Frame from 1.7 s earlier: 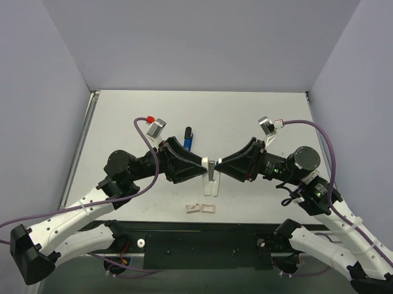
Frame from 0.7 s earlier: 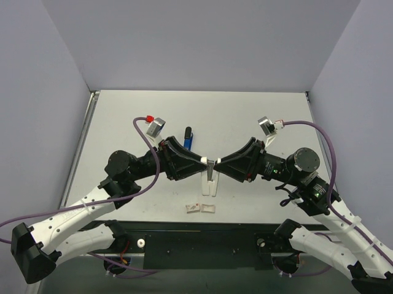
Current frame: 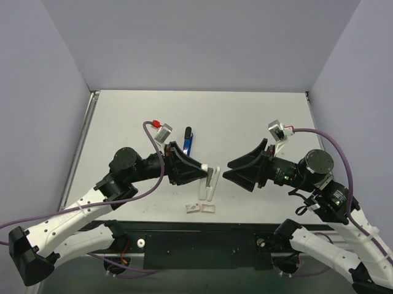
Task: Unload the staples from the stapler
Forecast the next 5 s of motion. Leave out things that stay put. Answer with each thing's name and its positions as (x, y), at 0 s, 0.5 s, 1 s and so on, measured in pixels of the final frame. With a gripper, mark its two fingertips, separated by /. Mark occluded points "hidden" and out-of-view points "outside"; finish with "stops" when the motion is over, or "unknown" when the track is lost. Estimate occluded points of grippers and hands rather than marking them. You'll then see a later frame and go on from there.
white stapler: (209, 183) (204, 196) (200, 203) (199, 204) (198, 206) (197, 206) (198, 205) (199, 188) (197, 172) (199, 165) (202, 159)
robot's left gripper: (207, 168)/(208, 172) (205, 184)/(205, 190) (204, 190)/(203, 196) (204, 191)/(203, 197) (203, 192)/(202, 198) (201, 189)/(201, 196) (201, 186)/(202, 192) (200, 172)/(203, 177) (192, 151)/(196, 155) (197, 147)/(202, 149) (200, 140)/(205, 141)
robot's right gripper: (223, 172)/(227, 163) (220, 179)/(222, 169) (210, 191)/(211, 183) (205, 198)/(206, 191) (204, 198)/(204, 195) (214, 206)/(214, 203) (213, 206)/(215, 197) (214, 180)/(218, 175) (214, 152)/(215, 151) (204, 148)/(205, 148) (206, 153)/(207, 152)

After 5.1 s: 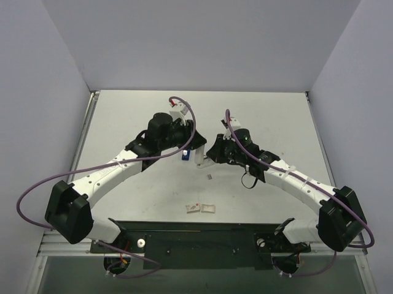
white stapler: (202, 157) (201, 153) (199, 153) (197, 153) (196, 153) (198, 154) (198, 147) (195, 140) (191, 147) (190, 156) (190, 157)
robot's left gripper: (200, 139)/(205, 140) (201, 132)/(206, 133) (202, 131)/(208, 131) (202, 125)/(208, 126) (202, 124)/(208, 125) (205, 124)/(211, 125) (203, 121)/(209, 122) (193, 118)/(199, 119) (191, 127)/(196, 128) (191, 137)/(195, 137) (192, 142)/(196, 142)
robot's right gripper: (207, 154)/(208, 153) (203, 154)/(204, 154) (198, 152)/(199, 152) (195, 151)/(196, 151) (195, 150)/(196, 150) (198, 151)/(199, 151) (207, 150)/(208, 150) (219, 160)/(220, 160) (208, 170)/(209, 170) (201, 166)/(202, 166) (194, 162)/(195, 161)

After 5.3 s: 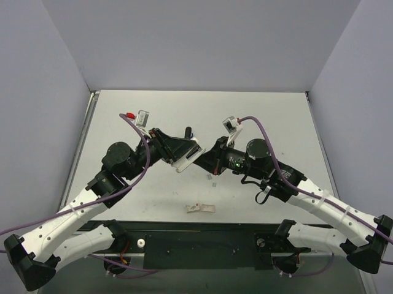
white stapler: (189, 156) (185, 147) (190, 148) (193, 153) (183, 145) (171, 133) (167, 130) (169, 133) (170, 136) stops
robot's left gripper: (193, 141)/(196, 142) (191, 135)/(195, 136) (193, 129)/(196, 130) (199, 141)/(203, 143) (185, 127)/(192, 129) (163, 116)/(170, 115) (163, 119)/(169, 119) (166, 126)/(172, 126) (166, 131)/(174, 130) (157, 120)/(172, 118) (151, 129)/(168, 128)
robot's right gripper: (192, 159)/(193, 159) (187, 149)/(188, 148) (189, 144)/(190, 143) (205, 156)/(206, 155) (219, 164)/(220, 164) (222, 174)/(223, 174) (224, 176)/(225, 175) (226, 176)/(227, 175) (224, 178)/(229, 176) (225, 187)/(232, 185) (219, 209)/(227, 205)

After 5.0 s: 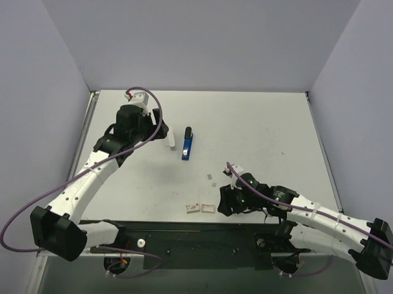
staple box tray: (208, 208) (208, 208) hidden hidden hidden (198, 189) stops
robot's left gripper: (151, 130)/(167, 128) (140, 152)/(156, 152) (140, 156)/(156, 156) stops
robot's right gripper: (219, 209)/(227, 205) (216, 218)/(225, 213) (208, 214)/(218, 209) (206, 208)/(213, 205) (210, 197)/(216, 195) (194, 187)/(201, 183) (197, 188)/(207, 183) (201, 200)/(204, 199) (202, 195)/(203, 194) (203, 190)/(205, 190) (204, 189)/(209, 188)

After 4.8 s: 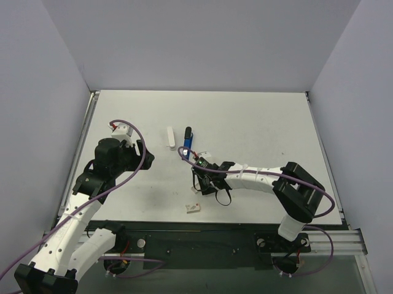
small staple strip: hidden hidden (209, 176) (209, 176) (209, 176) hidden hidden hidden hidden hidden (196, 188)
robot's right gripper: (203, 191)/(206, 190) (205, 178)/(212, 176) (208, 174)/(216, 172) (207, 177)/(215, 175) (208, 177)/(211, 176) (207, 177)/(209, 176) (200, 178)/(202, 177) (198, 184)/(200, 183) stops

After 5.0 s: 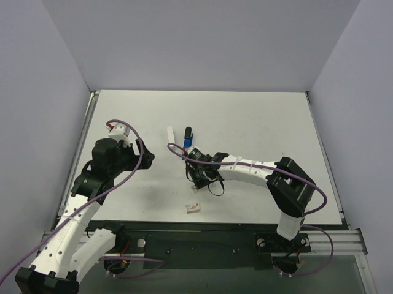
robot's right gripper: (197, 186)/(200, 185) (200, 185)/(205, 182) (211, 181)/(219, 180) (212, 185)/(221, 185) (211, 184)/(219, 184) (213, 183)/(215, 183) (210, 176)/(213, 176) (201, 180)/(204, 179) (196, 186)/(199, 185) (195, 187)/(197, 186) (193, 188)/(197, 186)

